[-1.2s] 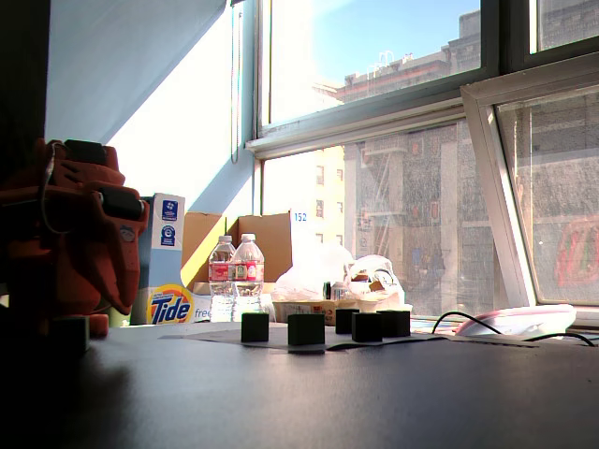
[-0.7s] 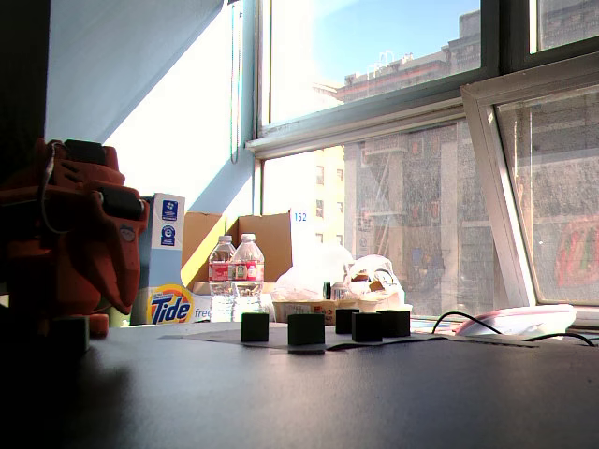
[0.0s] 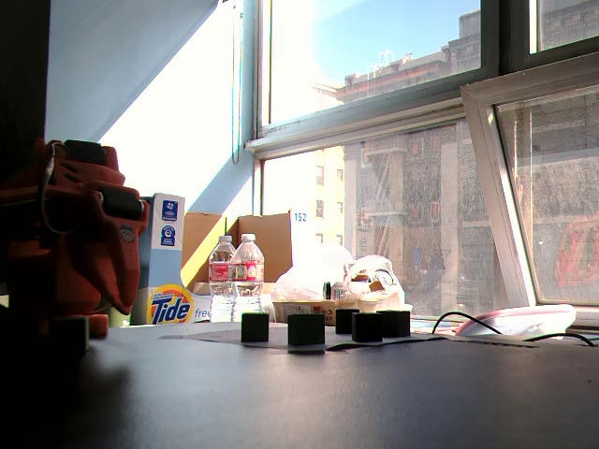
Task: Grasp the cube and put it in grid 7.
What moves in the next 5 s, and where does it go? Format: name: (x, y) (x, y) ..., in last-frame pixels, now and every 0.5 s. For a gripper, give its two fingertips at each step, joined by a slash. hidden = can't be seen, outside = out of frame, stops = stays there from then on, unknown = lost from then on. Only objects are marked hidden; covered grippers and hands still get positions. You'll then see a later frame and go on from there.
green cube: (68, 335) (68, 335) (68, 335) (68, 335) (68, 335) (68, 335) (68, 335) (88, 319) (177, 269) (278, 251) (302, 291)
orange robot gripper: (124, 313)/(129, 307) (124, 313)/(129, 307) (118, 312)/(124, 305) (109, 310)/(116, 301) (77, 230)/(117, 223) (34, 283)/(107, 274) (37, 327)/(110, 318) (64, 324)/(124, 316) (162, 274)/(196, 265) (272, 254)/(289, 244) (302, 296)/(309, 288)

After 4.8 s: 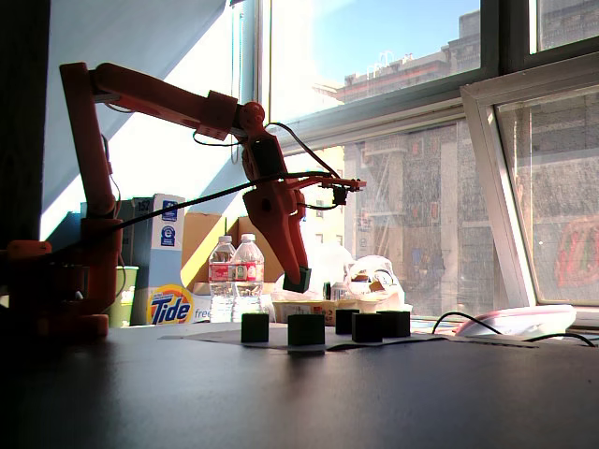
green cube: (297, 280) (310, 309) (307, 317) stops
orange robot gripper: (296, 283)/(304, 276) (312, 314)/(317, 305) (308, 323)/(315, 312) (321, 284)/(334, 273) (303, 180)/(320, 164) (204, 212)/(207, 203) (173, 278)/(178, 270) (156, 316)/(161, 309) stops

